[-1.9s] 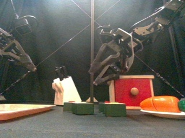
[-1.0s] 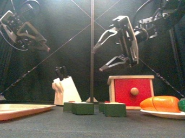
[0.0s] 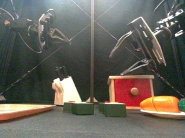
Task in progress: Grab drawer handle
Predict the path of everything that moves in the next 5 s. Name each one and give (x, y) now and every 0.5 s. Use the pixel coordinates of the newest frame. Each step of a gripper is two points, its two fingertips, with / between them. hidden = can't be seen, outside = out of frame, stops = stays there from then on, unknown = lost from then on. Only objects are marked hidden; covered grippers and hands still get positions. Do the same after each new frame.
left gripper: (70, 42)/(70, 44) (81, 47)/(80, 49) (89, 53)/(88, 55) (92, 56)/(91, 58) (93, 57)/(93, 59) (94, 59)/(93, 60) (95, 59)/(94, 61) (95, 59)/(94, 61) (94, 57)/(93, 59) stops
right gripper: (110, 57)/(121, 75) (110, 43)/(120, 61) (110, 34)/(119, 52) (116, 39)/(127, 53) (121, 43)/(134, 54) (123, 44)/(136, 55) (118, 34)/(125, 46) (115, 28)/(116, 36) (111, 9)/(112, 13) outside outside

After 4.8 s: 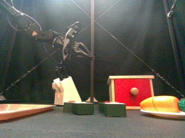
left gripper: (94, 57)/(93, 59) (93, 58)/(93, 59) (93, 58)/(92, 60) (92, 59)/(92, 60) (92, 60)/(91, 61) (94, 60)/(93, 61) (101, 62)/(100, 63) (108, 63)/(106, 65) (113, 67)/(112, 69) (115, 72)/(114, 74) (116, 75)/(114, 77)
right gripper: outside outside (120, 0)/(120, 2) (126, 17)/(127, 23) (130, 29)/(134, 33) (131, 35)/(139, 40) (136, 46)/(147, 53) (141, 57)/(155, 66) (140, 69)/(157, 78) (133, 80)/(151, 88) (128, 89)/(145, 96)

